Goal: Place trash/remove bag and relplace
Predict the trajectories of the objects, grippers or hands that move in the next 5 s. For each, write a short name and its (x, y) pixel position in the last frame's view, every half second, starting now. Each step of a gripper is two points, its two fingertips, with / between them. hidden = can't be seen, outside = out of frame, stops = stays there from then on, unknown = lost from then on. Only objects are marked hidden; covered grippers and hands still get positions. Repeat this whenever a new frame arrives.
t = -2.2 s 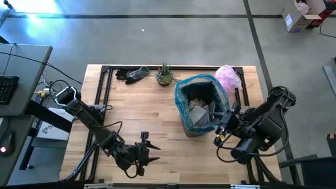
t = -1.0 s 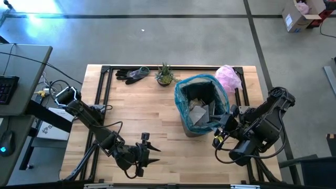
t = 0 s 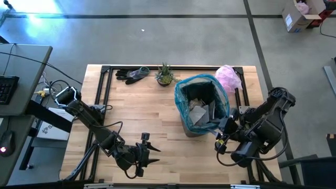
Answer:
robot's left gripper: (161, 152)/(160, 159) (161, 152)/(160, 159) (161, 152)/(160, 159) (161, 152)/(160, 159) (163, 150)/(162, 157) (167, 143)/(167, 149) (171, 140)/(171, 146) (173, 133)/(174, 140) (173, 136)/(174, 142) (173, 136)/(174, 142) (178, 134)/(178, 141)
robot's right gripper: (208, 129)/(211, 122) (209, 130)/(212, 124) (213, 134)/(215, 128) (215, 138)/(218, 131) (216, 139)/(218, 132) (218, 142)/(220, 135) (215, 143)/(215, 137) (208, 137)/(207, 132) (200, 131)/(200, 130) (197, 131)/(197, 131) (201, 125)/(201, 125)

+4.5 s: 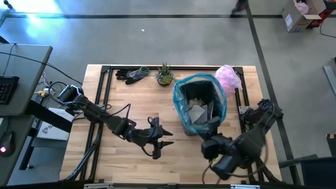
blue trash bag: (200, 104) (199, 104) (199, 103) (201, 110) (205, 118) (204, 118) (203, 118) (203, 119) (198, 121) stops
black trash bin: (200, 106) (200, 107) (200, 107) (201, 107) (202, 110) (202, 110) (202, 110) (202, 110) (195, 109) (193, 110) (191, 111)
robot's left gripper: (173, 136)/(174, 142) (178, 134)/(178, 141) (179, 132)/(179, 140) (175, 117)/(177, 124) (179, 102)/(182, 109) (192, 87)/(194, 94) (198, 83)/(198, 89) (199, 85)/(199, 92) (193, 93)/(193, 94) (185, 96)/(185, 96) (178, 100)/(178, 100)
robot's right gripper: (197, 131)/(197, 131) (201, 125)/(201, 125) (200, 125)/(200, 125) (207, 151)/(207, 151) (222, 164)/(222, 164) (214, 163)/(214, 163) (212, 163)/(212, 163) (208, 163)/(208, 163) (207, 165)/(207, 165) (214, 163)/(214, 163) (212, 161)/(212, 161)

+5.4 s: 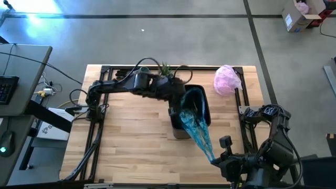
blue trash bag: (195, 120) (192, 120) (190, 120) (189, 119) (188, 118) (187, 117) (188, 117) (188, 116) (189, 114) (187, 114) (184, 117)
robot's left gripper: (181, 95)/(182, 99) (177, 92)/(180, 99) (182, 95)/(184, 100) (184, 100)/(184, 100) (183, 88)/(183, 88) (179, 119)/(178, 121) (188, 125)/(183, 137) (190, 130)/(185, 142) (190, 123)/(186, 135) (187, 131)/(187, 133) (187, 139)/(187, 139)
robot's right gripper: (211, 162)/(211, 162) (209, 159)/(209, 159) (204, 159)/(204, 159) (201, 155)/(201, 155) (200, 148)/(200, 148) (195, 148)/(195, 148) (187, 147)/(187, 147) (187, 138)/(187, 138) (185, 130)/(185, 130) (196, 114)/(196, 114) (189, 117)/(189, 117)

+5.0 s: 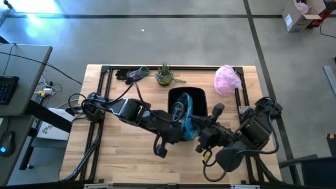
blue trash bag: (184, 117) (183, 117) (183, 116) (183, 116) (184, 116) (184, 114) (176, 113) (169, 113) (165, 112) (163, 113) (161, 115)
black trash bin: (188, 113) (188, 113) (188, 113) (188, 113) (187, 113) (183, 114) (172, 113) (165, 113) stops
robot's left gripper: (187, 139)/(187, 139) (187, 141)/(187, 141) (180, 139)/(180, 139) (176, 142)/(176, 142) (174, 136)/(174, 136) (174, 128)/(174, 128) (170, 118)/(170, 118) (161, 106)/(161, 106) (152, 103)/(152, 103) (145, 118)/(145, 118) (140, 126)/(140, 126)
robot's right gripper: (189, 117)/(189, 117) (186, 121)/(187, 118) (193, 132)/(194, 127) (205, 147)/(206, 142) (206, 138)/(208, 135) (200, 124)/(203, 122) (178, 132)/(180, 129) (166, 141)/(168, 138) (179, 136)/(181, 132) (182, 125)/(184, 117) (182, 118)/(184, 109)

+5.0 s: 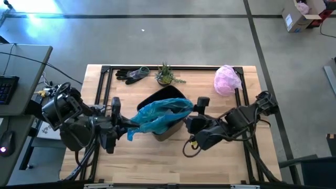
blue trash bag: (161, 115) (161, 116) (160, 117) (157, 118) (152, 121) (152, 123) (151, 124) (151, 123) (157, 118) (163, 114) (165, 115)
robot's left gripper: (140, 126)/(140, 126) (136, 126)/(136, 126) (137, 123)/(137, 123) (135, 125)/(135, 125) (124, 133)/(124, 133) (123, 140)/(123, 140) (124, 142)/(124, 142) (125, 141)/(125, 141) (129, 137)/(129, 137) (140, 120)/(140, 120) (147, 113)/(147, 113)
robot's right gripper: (182, 118)/(184, 109) (181, 121)/(181, 119) (183, 137)/(183, 137) (187, 128)/(188, 122) (183, 117)/(184, 109) (181, 105)/(183, 99) (177, 115)/(178, 109) (179, 106)/(179, 106) (185, 97)/(185, 97) (190, 128)/(190, 128) (194, 143)/(195, 140)

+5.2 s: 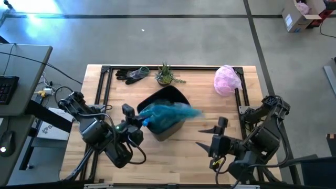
robot's right gripper: (196, 142)/(198, 132) (196, 124)/(199, 115) (190, 105)/(193, 97) (187, 99)/(189, 91) (186, 100)/(187, 93) (185, 98)/(186, 93) (185, 97)/(185, 93) (184, 97)/(184, 95) (182, 96)/(182, 96) (185, 121)/(185, 121) (177, 130)/(177, 130)

